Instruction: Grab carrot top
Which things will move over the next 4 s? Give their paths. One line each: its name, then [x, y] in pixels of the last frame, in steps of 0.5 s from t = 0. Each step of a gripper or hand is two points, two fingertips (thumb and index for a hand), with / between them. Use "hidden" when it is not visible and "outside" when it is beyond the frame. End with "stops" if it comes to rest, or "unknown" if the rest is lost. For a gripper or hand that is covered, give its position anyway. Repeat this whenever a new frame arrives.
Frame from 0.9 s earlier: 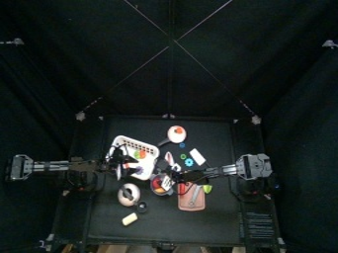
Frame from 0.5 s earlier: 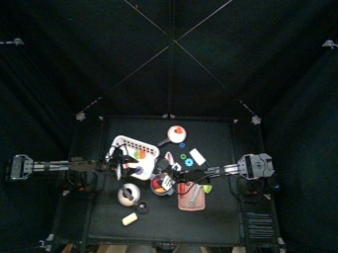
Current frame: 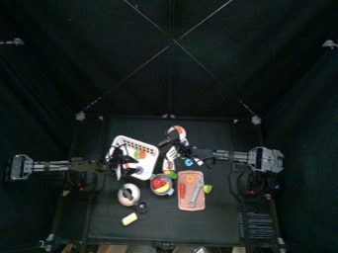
human hand: outside [194, 251]/[204, 245] [192, 249]/[205, 241] [190, 247]/[205, 237] [190, 245]/[204, 236] stops
robot's right gripper: [161, 152]/[169, 145] [167, 136]/[176, 131] [169, 134]/[178, 129] stops

